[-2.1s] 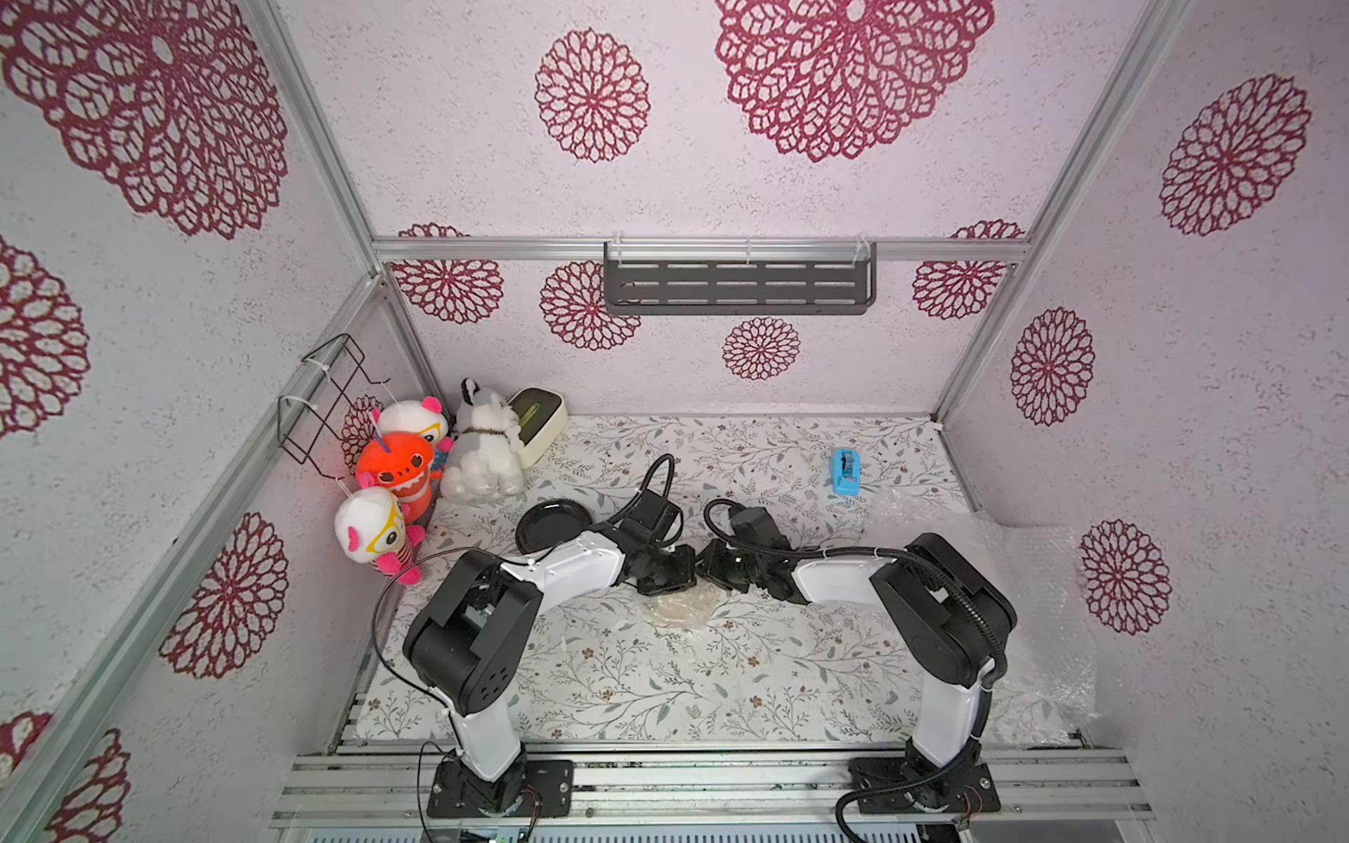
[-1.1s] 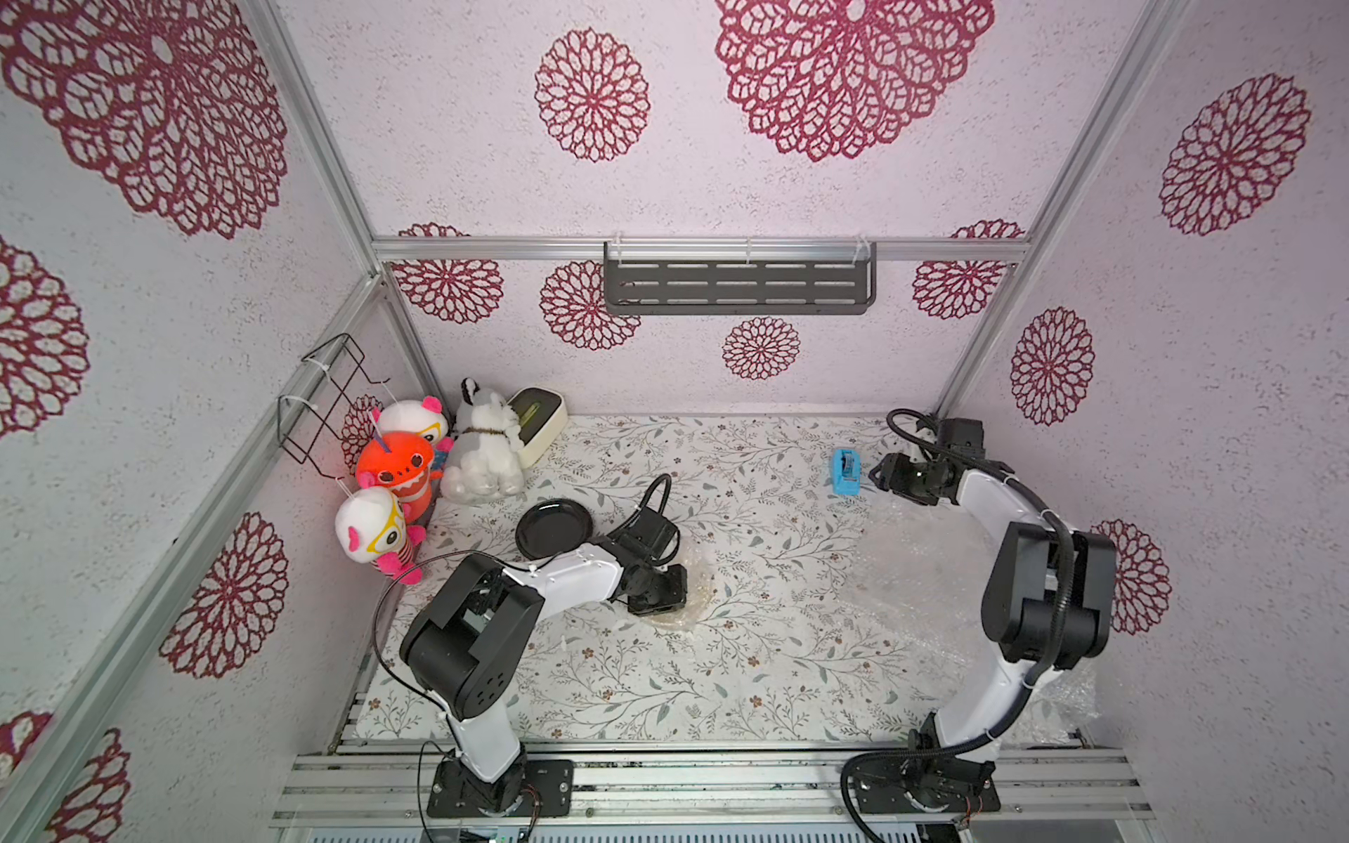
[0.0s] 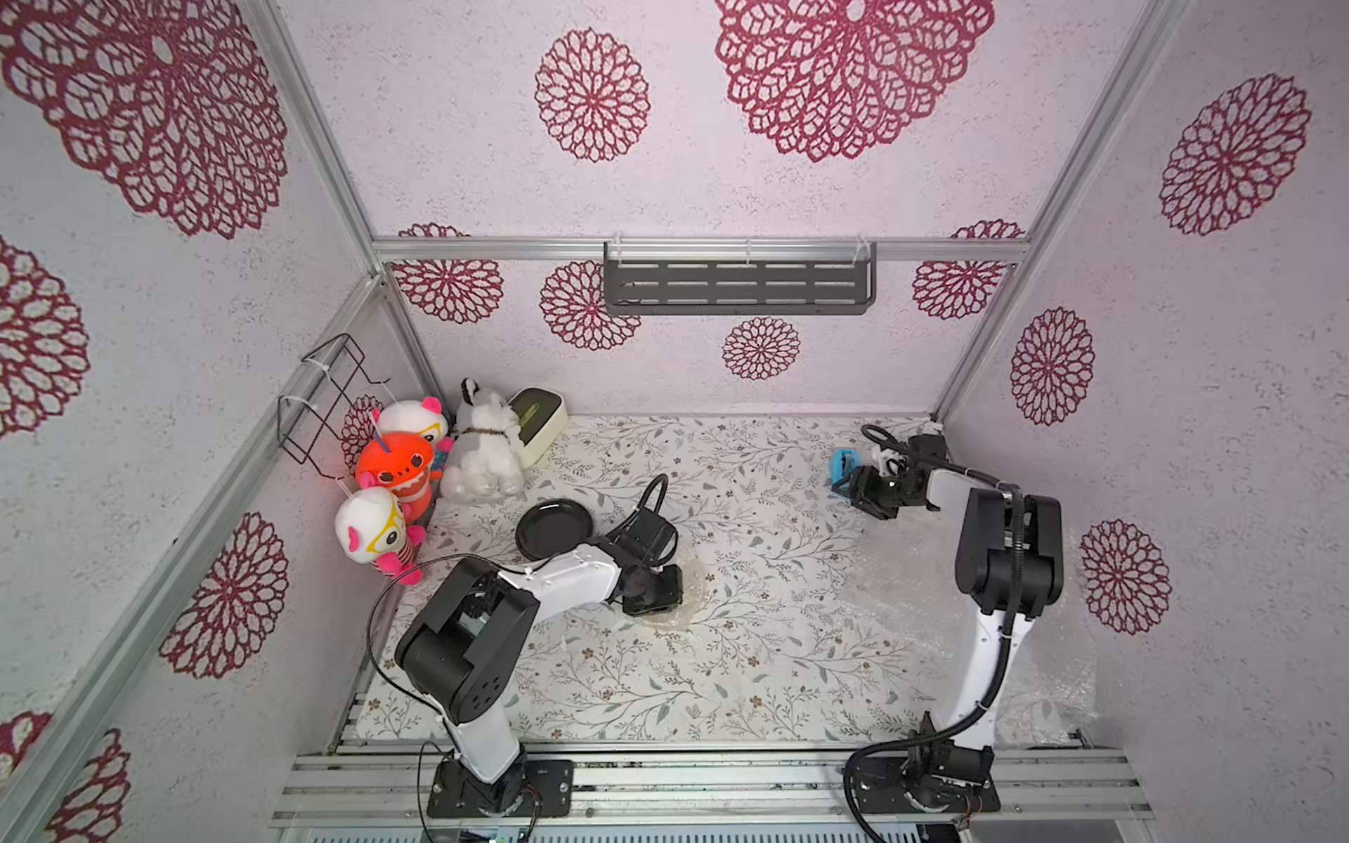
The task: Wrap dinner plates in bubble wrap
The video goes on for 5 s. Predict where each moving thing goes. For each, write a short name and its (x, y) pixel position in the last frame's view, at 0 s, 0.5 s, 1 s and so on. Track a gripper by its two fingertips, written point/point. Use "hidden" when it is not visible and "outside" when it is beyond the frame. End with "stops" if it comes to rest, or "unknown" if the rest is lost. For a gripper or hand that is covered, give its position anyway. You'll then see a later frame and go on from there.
clear bubble wrap sheet: (978, 605) (992, 625) (1002, 655) (989, 636) (990, 592) (962, 555) (953, 553) (967, 560) (968, 549) (961, 531) (963, 531)
robot's right gripper: (834, 486)/(853, 500) (863, 519)/(900, 546) (922, 518)/(963, 550) (917, 606)/(960, 646) (930, 500)/(965, 532) (899, 456)/(943, 480) (830, 489)/(866, 510) (881, 484)/(914, 511) (890, 447)/(922, 474) (861, 447)/(892, 463) (829, 486)/(855, 503)

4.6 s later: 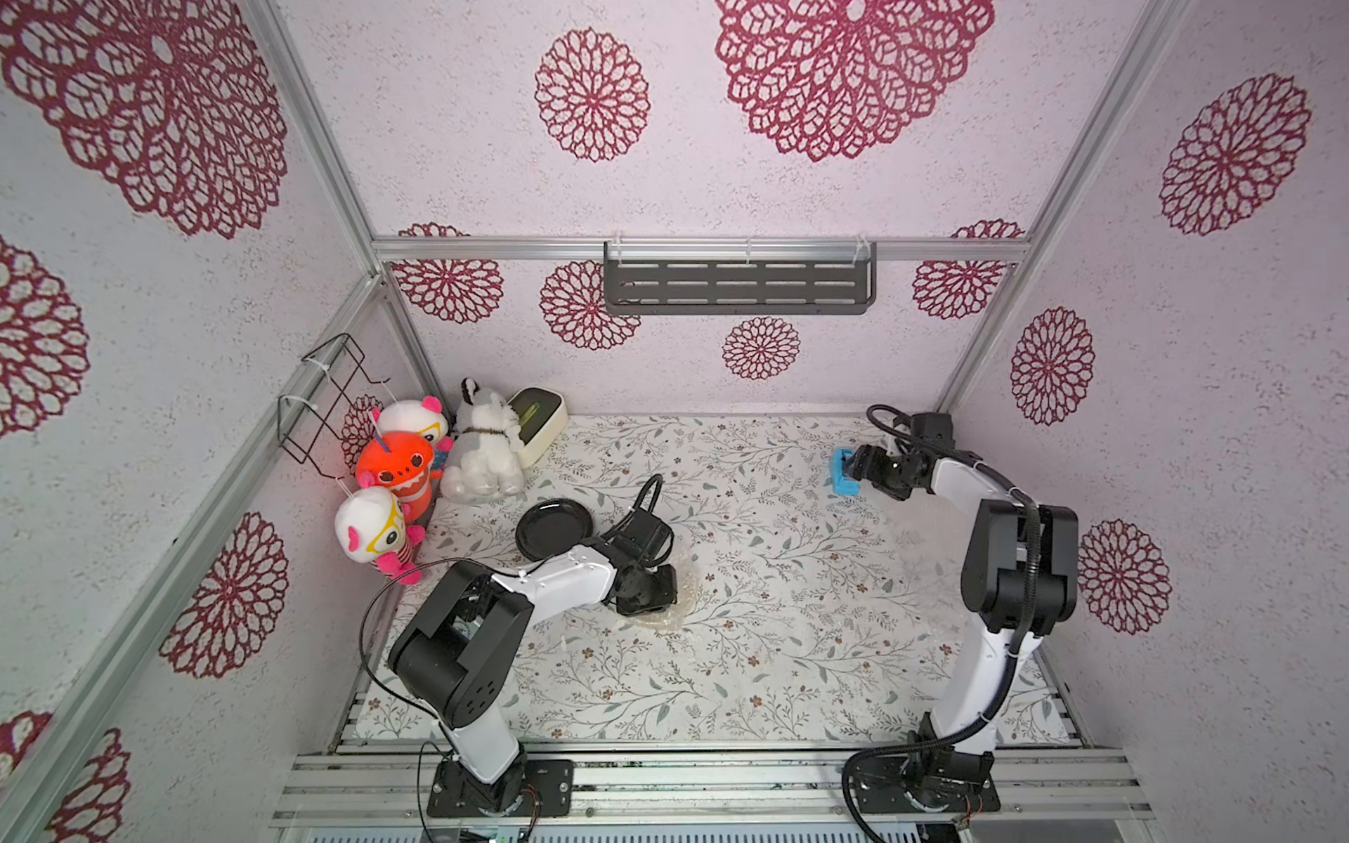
robot's right gripper: (847, 465)/(875, 479) (827, 484)/(852, 501) (833, 480)/(847, 491) (842, 480)/(850, 487) (844, 484)/(849, 488) (850, 486)/(855, 491) (845, 478)/(857, 489) (842, 475)/(854, 488) (843, 479)/(848, 484) (859, 460)/(860, 461) (845, 444)/(862, 449)

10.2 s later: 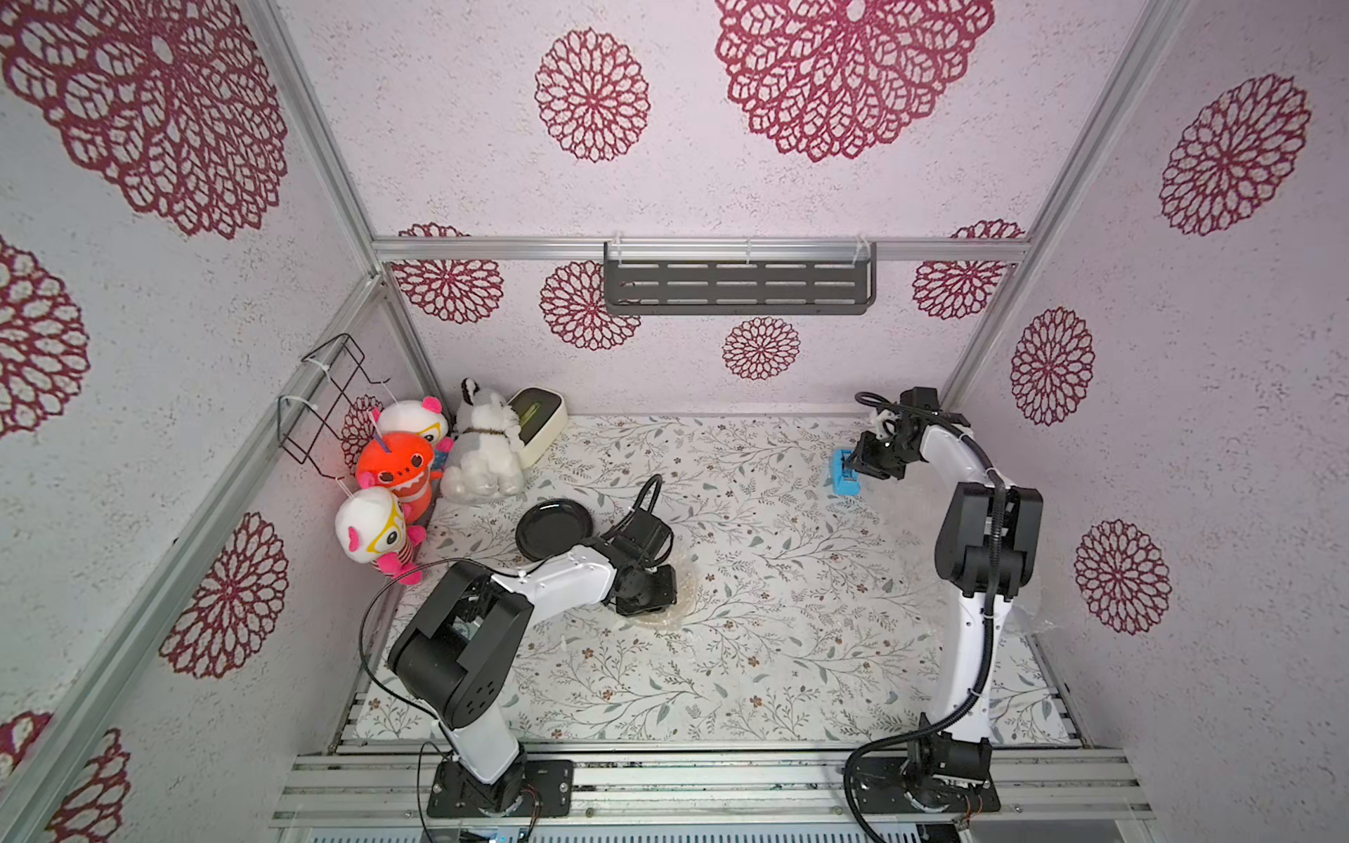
robot's right gripper: (848, 463)/(857, 467) (843, 471)/(852, 474) (845, 472)/(846, 473) (841, 470)/(841, 471) (834, 458)/(835, 459) (852, 458)/(864, 471) (837, 465)/(855, 474) (844, 471)/(848, 473) (852, 477)/(853, 477) (858, 505)/(859, 505) (852, 550)/(853, 551)

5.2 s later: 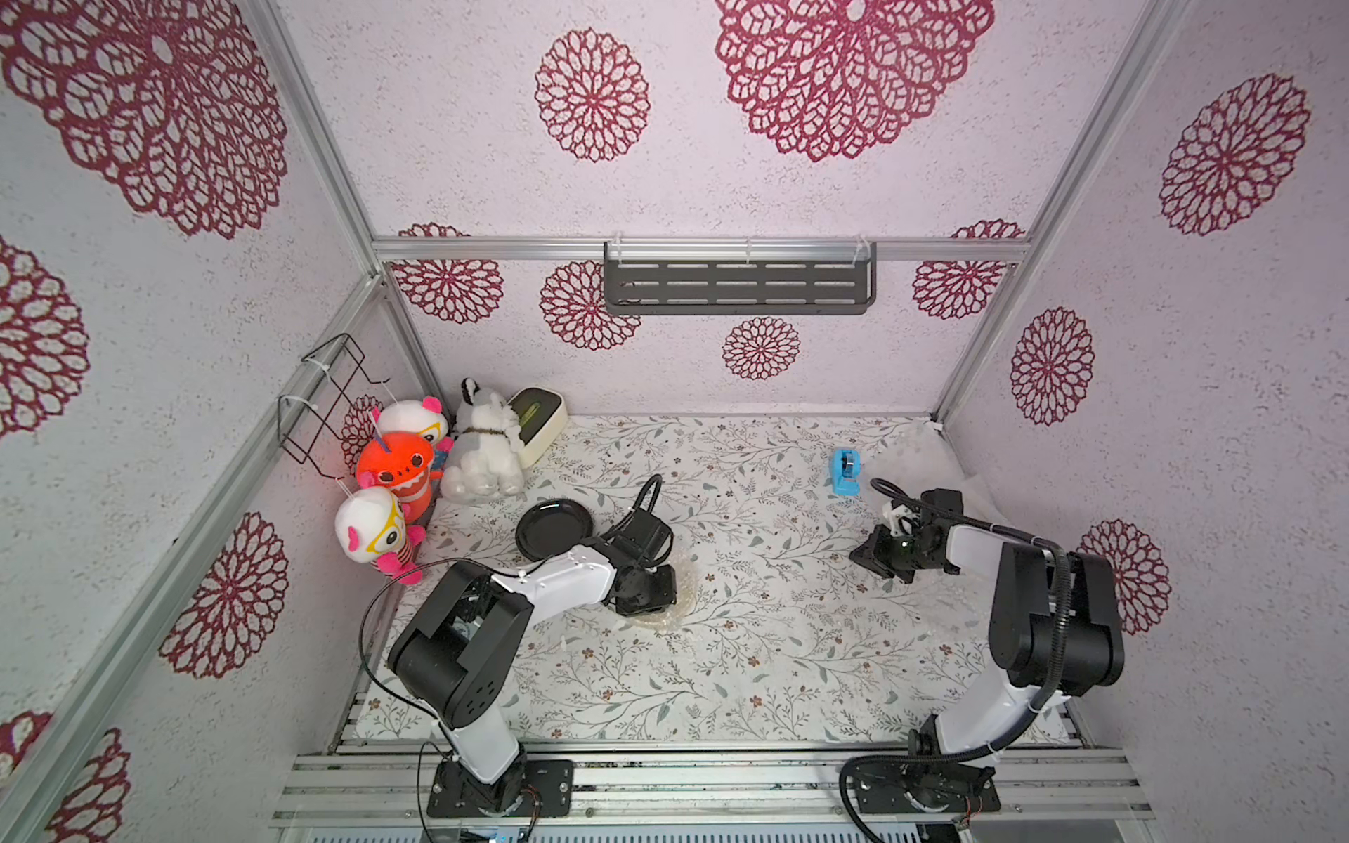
robot's right gripper: (850, 556)/(853, 559) (861, 512)/(888, 523) (844, 497)/(858, 504) (842, 484)/(850, 489) (846, 485)/(850, 487) (847, 489)/(847, 489) (850, 492)/(850, 492) (846, 500)/(847, 501) (735, 544)/(736, 543) (687, 569)/(687, 568) (653, 563)/(653, 562)

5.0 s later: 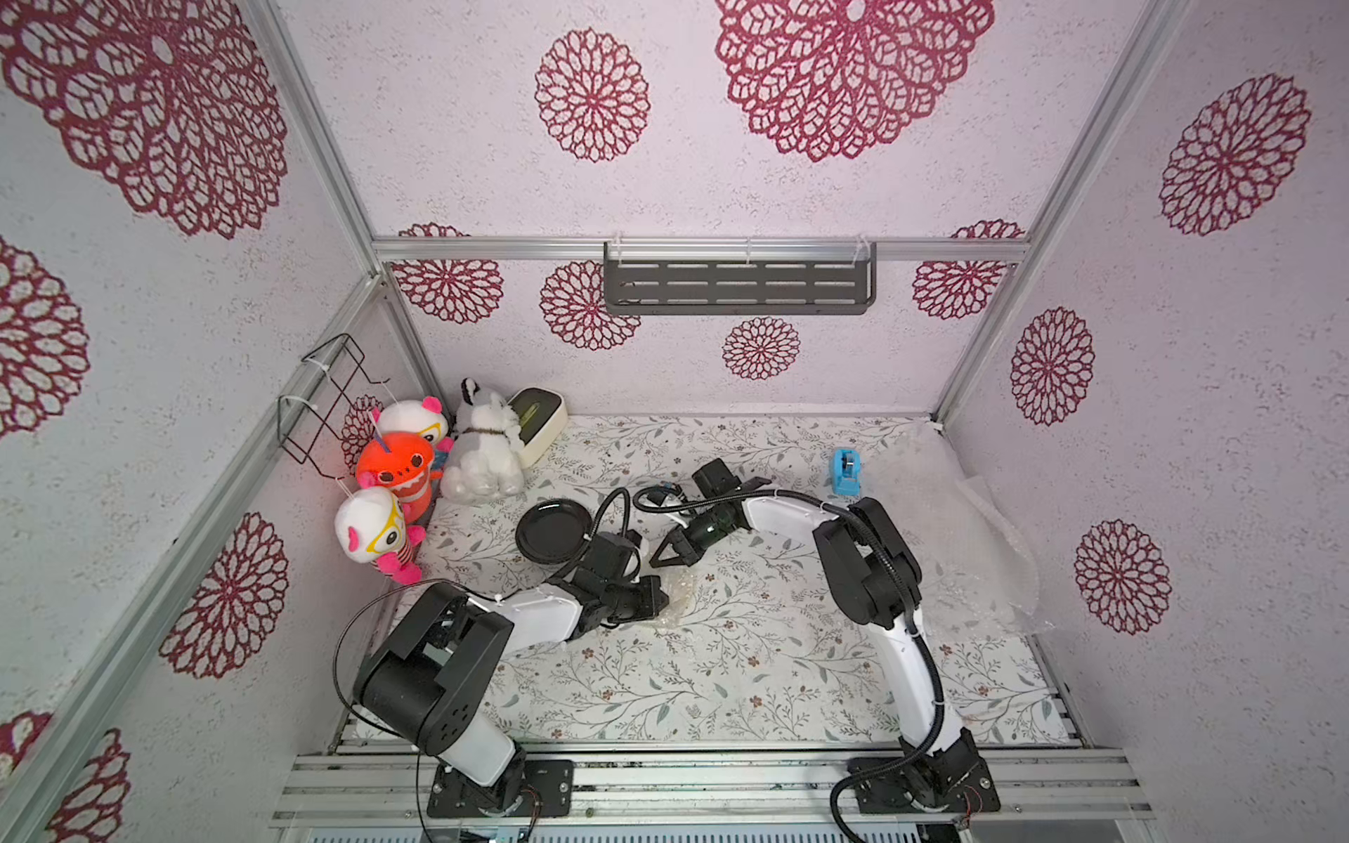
robot's left gripper: (667, 602)/(668, 602) (669, 601)/(670, 601) (667, 571)/(669, 570) (673, 578)/(674, 577) stops
robot's right gripper: (653, 563)/(653, 562) (651, 561)/(652, 561) (651, 562)/(651, 562) (652, 560)/(655, 557) (701, 524)/(720, 519) (687, 570)/(692, 562) (705, 571)/(706, 570) (691, 576)/(698, 564) (690, 585)/(691, 584) (702, 594)/(702, 594) (712, 576)/(731, 573)

